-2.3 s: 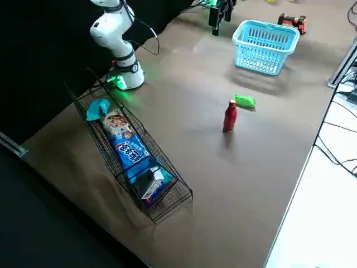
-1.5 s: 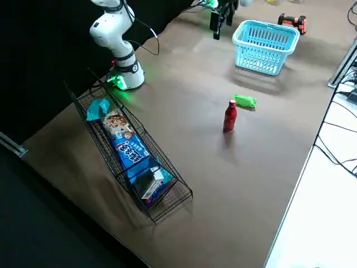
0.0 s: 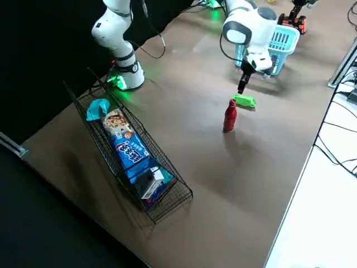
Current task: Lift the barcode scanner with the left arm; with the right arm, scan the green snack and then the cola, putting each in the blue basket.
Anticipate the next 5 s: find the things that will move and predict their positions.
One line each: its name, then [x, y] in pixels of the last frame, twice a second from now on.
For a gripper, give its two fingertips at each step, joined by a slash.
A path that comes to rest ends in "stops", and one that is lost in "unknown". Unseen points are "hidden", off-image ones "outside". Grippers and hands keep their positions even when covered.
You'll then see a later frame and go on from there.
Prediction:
green snack packet: [244, 101] [244, 101] [244, 101] [244, 101] [244, 100] [242, 97] [250, 68] [259, 38] [268, 11] [273, 7] [274, 7]
black and orange barcode scanner: [293, 23] [298, 15] [302, 8] [306, 1] hidden hidden hidden hidden hidden hidden hidden
left gripper: [240, 93]/[245, 83] [240, 98]/[246, 88] [241, 103]/[246, 93] [241, 107]/[246, 97] [243, 102]/[245, 99] [240, 100]/[242, 97] [247, 72]/[250, 68] [256, 41]/[259, 38] [263, 14]/[267, 11] [268, 10]/[271, 7] [268, 9]/[272, 6]
right gripper: [290, 23]/[292, 18] [294, 16]/[296, 12] [298, 8]/[300, 6] [301, 1]/[303, 0] outside outside outside outside outside outside outside

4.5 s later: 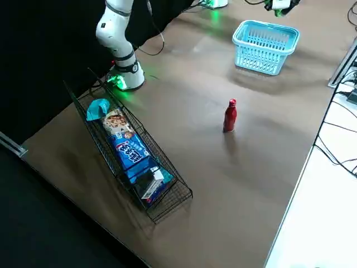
green snack packet: [273, 7] [274, 7] [274, 6] [274, 6] [271, 18] [267, 33] [275, 42] [274, 55] [271, 63] stops
left gripper: [268, 10]/[271, 7] [268, 9]/[272, 6] [269, 9]/[272, 6] [269, 9]/[272, 6] [267, 19]/[271, 16] [266, 33]/[268, 30] [273, 43]/[275, 40] [272, 48]/[276, 42] [263, 56]/[267, 48] [250, 71]/[252, 63] [238, 85]/[239, 77]

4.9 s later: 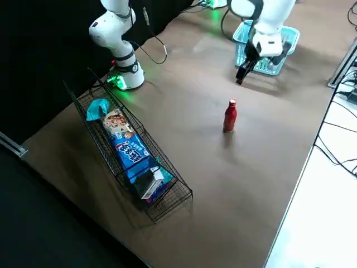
red cola bottle: [230, 117] [230, 117] [230, 117] [230, 117] [230, 117] [230, 117] [230, 102] [231, 80] [231, 58] [242, 37] [252, 16]
left gripper: [239, 84]/[239, 76] [236, 93]/[238, 85] [233, 102]/[236, 93] [230, 111]/[234, 102] [229, 113]/[233, 104] [229, 111]/[232, 105] [231, 94]/[233, 90] [232, 71]/[235, 67] [234, 48]/[237, 44] outside outside

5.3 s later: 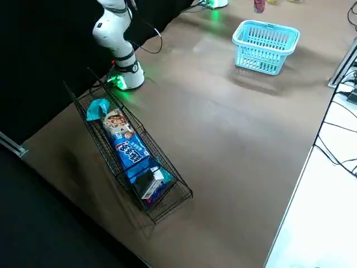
red cola bottle: [259, 2] [260, 2] [261, 2] [261, 2] [261, 2] [262, 2] [259, 14] [256, 29] [254, 43] [252, 46] [252, 46]
black and orange barcode scanner: hidden hidden hidden hidden hidden [287, 1] [289, 5] [293, 11] [296, 17] [294, 22] [293, 25]

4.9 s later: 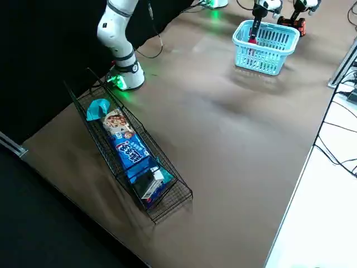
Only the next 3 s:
left gripper: [252, 39]/[254, 36] [253, 38]/[256, 32] [254, 37]/[258, 29] [258, 24]/[263, 15] [252, 35]/[258, 26] [241, 44]/[248, 33] [231, 45]/[238, 35]

